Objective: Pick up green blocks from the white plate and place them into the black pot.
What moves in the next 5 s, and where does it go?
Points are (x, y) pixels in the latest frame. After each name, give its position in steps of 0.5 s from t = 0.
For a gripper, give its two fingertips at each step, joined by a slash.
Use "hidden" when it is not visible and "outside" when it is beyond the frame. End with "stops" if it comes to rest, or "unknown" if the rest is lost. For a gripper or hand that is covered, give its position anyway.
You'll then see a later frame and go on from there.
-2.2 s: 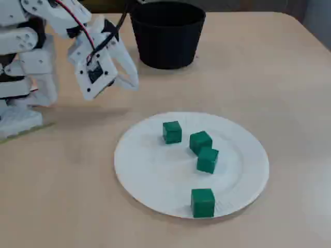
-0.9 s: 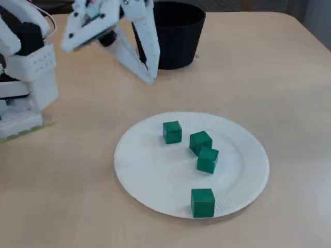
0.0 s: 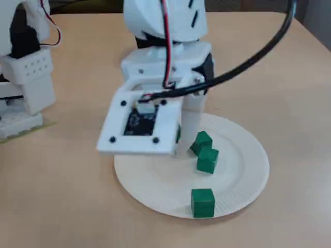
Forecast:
green block: (203, 203) (203, 203) hidden hidden hidden hidden hidden hidden (290, 1) hidden hidden
white robot gripper: (158, 153)/(183, 156) (181, 168)/(228, 165) (183, 182)/(233, 180) (184, 196)/(237, 194) (189, 205)/(237, 204) (193, 206)/(224, 205) (202, 199)/(226, 198) (245, 101)/(264, 97) (282, 8)/(296, 0) outside outside

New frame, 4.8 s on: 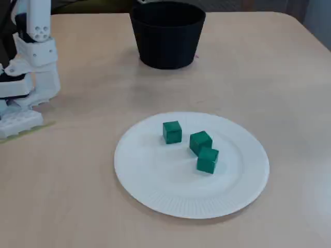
green block: (207, 160) (207, 160) (207, 160) (207, 160) (207, 160) (207, 160) (207, 160) (213, 158) (223, 151) hidden hidden
white robot gripper: outside outside (198, 20)/(201, 15) (174, 87)/(178, 84) (174, 125)/(193, 129) (182, 143)/(217, 150) (191, 157)/(241, 167) (202, 161)/(245, 171) (212, 154)/(236, 160) outside outside

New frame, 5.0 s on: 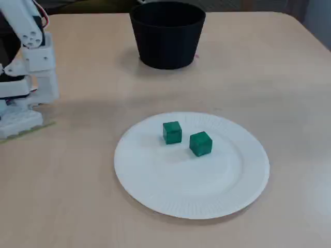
green block: (172, 132) (172, 132) (172, 132) (172, 132) (172, 132) (172, 132) (172, 132) (172, 132) (172, 132) hidden (183, 117)
white robot gripper: outside outside outside outside outside outside (157, 117)/(194, 109) (154, 121)/(194, 115) (152, 127)/(193, 124) (159, 136)/(184, 133) (173, 121)/(193, 116)

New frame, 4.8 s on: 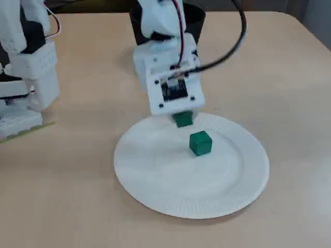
green block: (183, 117) hidden hidden (188, 6) hidden hidden hidden hidden hidden hidden hidden
white robot gripper: (173, 121)/(193, 116) outside outside (180, 14)/(193, 5) (175, 17)/(184, 11) (169, 21)/(175, 17) (189, 73)/(192, 69) (198, 108)/(202, 104) (191, 115)/(214, 105) (173, 128)/(213, 115) (173, 140)/(218, 128)

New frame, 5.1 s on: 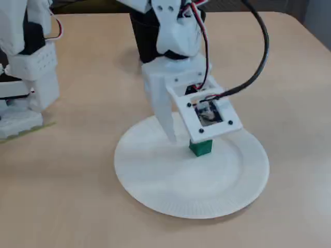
green block: (201, 143) (192, 148) (202, 133) (203, 127) (215, 93) (240, 40) hidden (168, 15) hidden hidden hidden
white robot gripper: (174, 143)/(220, 130) (178, 149)/(203, 143) (190, 134)/(212, 129) (191, 128)/(213, 123) (203, 96)/(223, 88) (229, 45)/(246, 32) outside outside outside outside (146, 81)/(148, 76)

